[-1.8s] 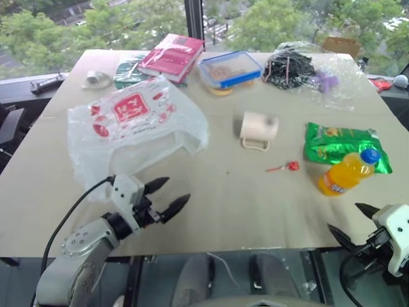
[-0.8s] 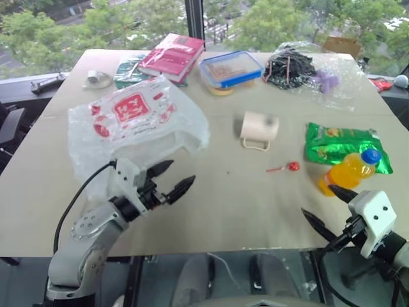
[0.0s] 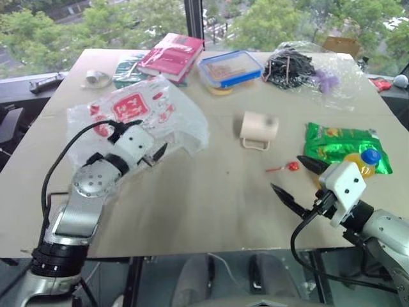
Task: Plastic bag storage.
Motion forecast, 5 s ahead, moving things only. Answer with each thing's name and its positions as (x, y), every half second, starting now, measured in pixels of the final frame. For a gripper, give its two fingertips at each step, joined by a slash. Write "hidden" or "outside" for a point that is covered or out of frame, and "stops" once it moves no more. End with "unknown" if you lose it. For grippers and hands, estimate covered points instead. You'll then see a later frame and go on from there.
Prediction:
white plastic bag with red print: (134, 131) (137, 131) (139, 131) (140, 132) (141, 132) (141, 133) (141, 134) (140, 134) (148, 138) (160, 146) (166, 152)
red lollipop: (286, 167) (286, 167) (286, 167) (286, 167) (286, 167) (284, 167) (251, 158) (194, 144) (185, 137) (187, 135) hidden
orange soda bottle: (347, 173) (347, 173) (347, 173) (346, 173) (344, 172) (351, 172) (348, 171) (344, 171) (344, 170) stops
left gripper: (142, 120)/(167, 143) (153, 113)/(164, 125) (160, 104)/(160, 106) (159, 99)/(160, 101) (158, 93)/(159, 97) (158, 97)/(159, 100) (159, 99)/(160, 102) (165, 98)/(165, 101) (183, 100)/(183, 103) (200, 98)/(201, 101) (197, 96)/(198, 98)
right gripper: (270, 183)/(297, 156) (263, 180)/(289, 153) (259, 168)/(283, 143) (268, 174)/(287, 152) (277, 179)/(291, 161) (285, 173)/(291, 164) (256, 160)/(259, 155) (202, 146)/(205, 141) (193, 139)/(195, 134) (192, 138)/(195, 131) (194, 141)/(203, 124)

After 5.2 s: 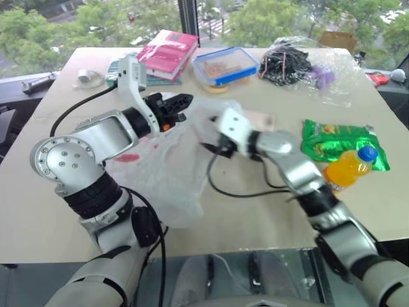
white plastic bag with red print: (166, 153) (175, 157) (178, 158) (178, 158) (178, 158) (176, 158) (174, 158) (172, 158) (169, 158) (167, 157) (160, 154)
orange soda bottle: (346, 170) (346, 172) (356, 177) (367, 183) (377, 189) (376, 189) (345, 182) (292, 169) (248, 157) (249, 162) (244, 166)
left gripper: (192, 95)/(193, 98) (206, 102)/(207, 104) (210, 103)/(210, 105) (212, 105)/(212, 107) (214, 106)/(214, 109) (206, 107)/(207, 109) (201, 106)/(202, 109) (196, 104)/(197, 107) (192, 122)/(193, 125) (190, 139)/(192, 141) (182, 141)/(185, 143)
right gripper: (199, 143)/(212, 119) (283, 130)/(315, 111) (334, 159)/(367, 143) (359, 173)/(385, 155) (385, 188)/(403, 168) (384, 195)/(394, 170) (341, 191)/(349, 167) (281, 178)/(291, 155) (233, 167)/(244, 145) (234, 173)/(246, 150) (229, 178)/(242, 154)

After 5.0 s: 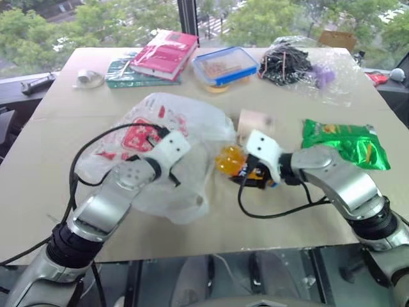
white plastic bag with red print: (160, 154) (166, 158) (164, 158) (162, 153) (161, 147) (161, 146) (153, 149) (144, 153) (139, 153) (136, 152) (135, 151)
orange soda bottle: (244, 166) (212, 162) (217, 169) (222, 167) (227, 164) (220, 159) (200, 153) (179, 147) (168, 144) stops
left gripper: (182, 141)/(185, 143) (173, 115)/(173, 118) (168, 169)/(168, 171) (170, 166)/(170, 169) (172, 163)/(173, 166) (177, 171)/(178, 175) (178, 164)/(179, 167) (180, 156)/(181, 159) (182, 144)/(182, 147) (189, 134)/(190, 137) (191, 129)/(191, 132)
right gripper: (229, 178)/(242, 154) (201, 175)/(211, 152) (206, 179)/(206, 156) (211, 178)/(213, 155) (217, 176)/(220, 155) (212, 171)/(216, 151) (205, 160)/(213, 133) (199, 148)/(210, 116) (211, 140)/(225, 111) (233, 151)/(238, 144) (240, 147)/(243, 142)

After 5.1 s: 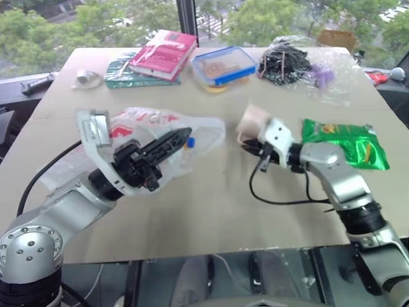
white plastic bag with red print: (134, 151) (131, 152) (128, 153) (127, 155) (135, 153) stops
green snack bag: (342, 145) (342, 145) (342, 145) (342, 145) (342, 145) (342, 145) (336, 143) (312, 135) (301, 134) (285, 141) (268, 149)
left gripper: (191, 128)/(192, 130) (196, 145)/(196, 148) (203, 170)/(204, 173) (208, 170)/(208, 173) (209, 161)/(210, 163) (208, 156)/(209, 158) (211, 153)/(212, 156) (215, 151)/(216, 153) (215, 148)/(216, 151) (204, 140)/(204, 143) (192, 132)/(193, 135)
right gripper: (241, 146)/(243, 141) (195, 159)/(197, 153) (148, 173)/(148, 166) (165, 163)/(167, 140) (238, 145)/(251, 116) (352, 147)/(358, 149) (359, 158)/(361, 160) (320, 157)/(322, 156) (303, 149)/(305, 153) (288, 155)/(290, 158) (273, 161)/(275, 164)

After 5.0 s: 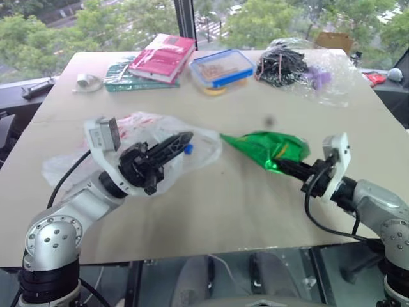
white plastic bag with red print: (133, 154) (132, 153) (130, 153) (130, 152) (129, 152) (128, 153) (128, 156) (129, 159) (129, 160) (127, 159) (124, 156)
green snack bag: (268, 149) (240, 153) (217, 157) (192, 147) (175, 147) (177, 127) (178, 144) (190, 174) (190, 169) (188, 155) (174, 150)
left gripper: (192, 132)/(193, 135) (192, 135)/(193, 138) (194, 141)/(195, 145) (195, 149)/(196, 152) (194, 142)/(195, 145) (190, 137)/(191, 140) (172, 130)/(173, 133) (159, 133)/(160, 135) (163, 135)/(164, 137) (168, 136)/(169, 139) (176, 139)/(177, 142)
right gripper: (273, 161)/(275, 164) (245, 165)/(247, 167) (219, 166)/(221, 168) (187, 157)/(189, 157) (167, 165)/(168, 160) (169, 149)/(170, 144) (181, 169)/(183, 164) (211, 189)/(213, 189) (206, 172)/(208, 174) (201, 157)/(203, 161) (189, 150)/(190, 153)

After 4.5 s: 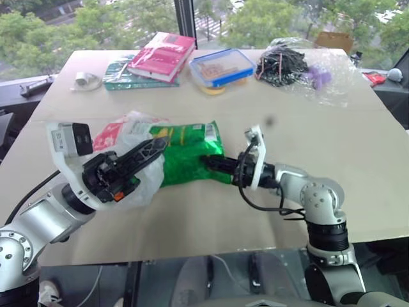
white plastic bag with red print: (127, 159) (124, 156) (121, 153) (122, 158) (127, 157) (123, 157) (120, 159) (119, 159) (117, 158) (119, 162) (118, 162)
green snack bag: (188, 155) (174, 150) (160, 145) (160, 138) (160, 131) (158, 135) (159, 143) (162, 157) (160, 164) (161, 166) (150, 175)
left gripper: (168, 136)/(169, 139) (176, 139)/(177, 142) (183, 141)/(185, 145) (173, 165)/(174, 168) (186, 174)/(187, 177) (179, 153)/(180, 156) (164, 134)/(165, 137) (150, 124)/(151, 127) (145, 123)/(147, 126) (147, 135)/(149, 138) (152, 141)/(153, 145)
right gripper: (201, 157)/(203, 161) (189, 150)/(190, 153) (177, 143)/(178, 146) (176, 138)/(177, 141) (174, 128)/(176, 130) (168, 143)/(175, 133) (164, 159)/(177, 137) (172, 165)/(186, 143) (191, 160)/(193, 142) (211, 144)/(221, 134) (169, 173)/(174, 162)

